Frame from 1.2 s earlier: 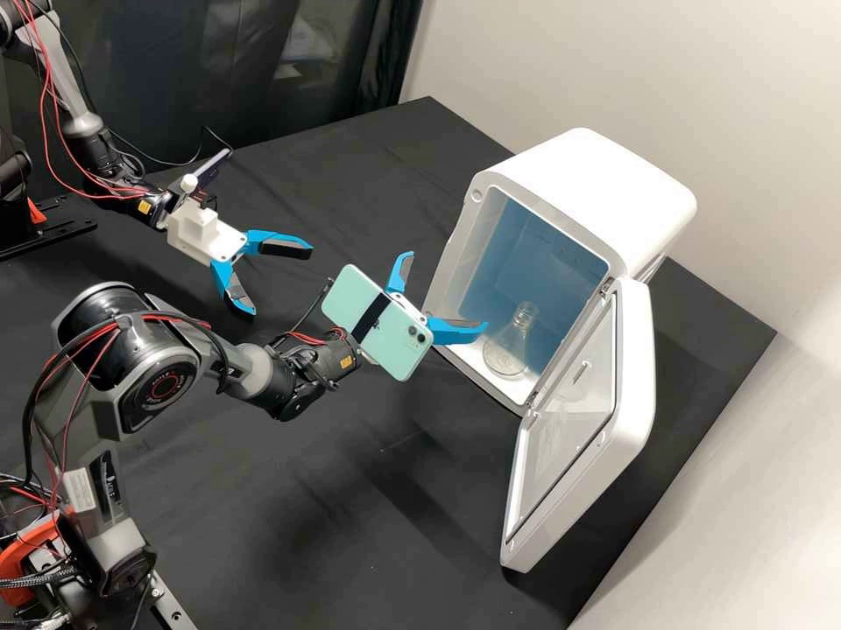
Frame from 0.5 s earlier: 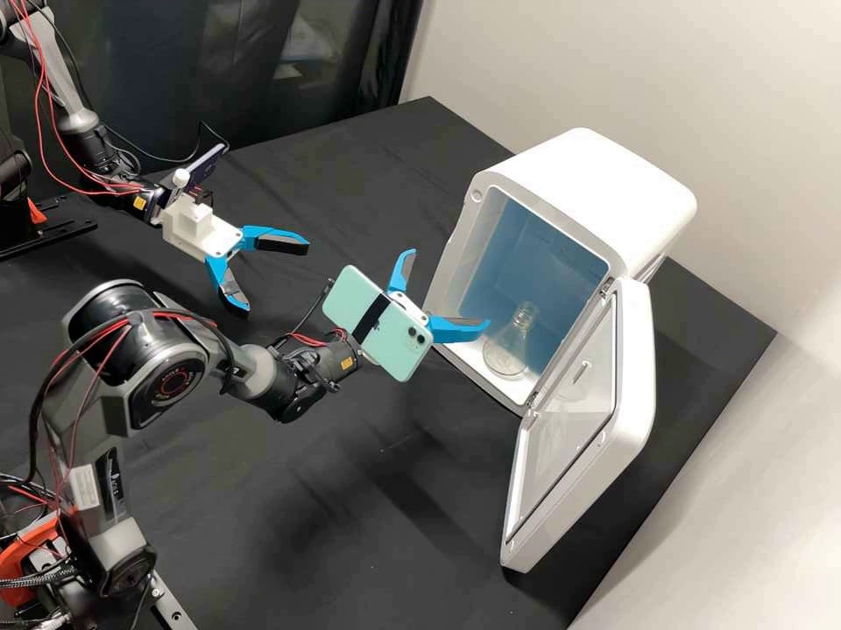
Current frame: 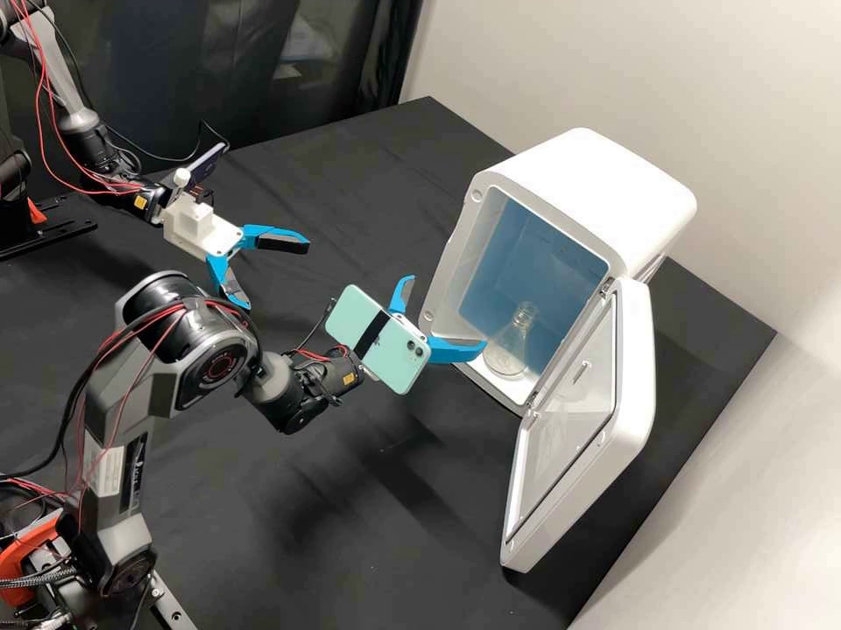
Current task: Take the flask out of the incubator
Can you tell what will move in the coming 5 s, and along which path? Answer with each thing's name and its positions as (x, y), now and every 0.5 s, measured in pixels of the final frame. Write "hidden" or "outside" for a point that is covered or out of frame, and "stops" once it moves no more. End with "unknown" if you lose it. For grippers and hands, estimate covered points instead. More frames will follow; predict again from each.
robot's right gripper: (443, 339) (456, 349) (471, 383) (494, 380) (507, 372) (503, 357) (517, 348) (514, 343) (505, 333) (514, 328) (515, 339)

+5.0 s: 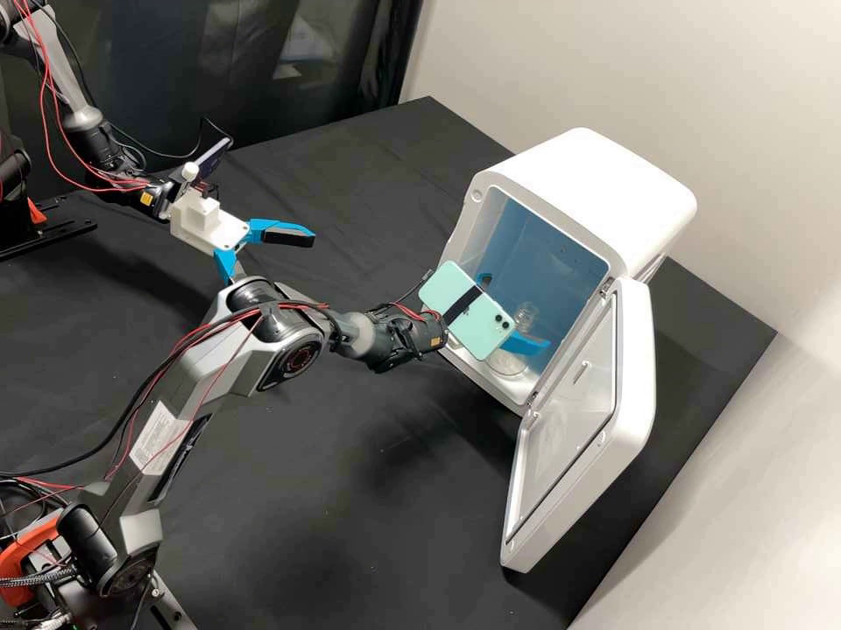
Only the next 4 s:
robot's right gripper: (515, 333) (518, 345) (526, 340) stops

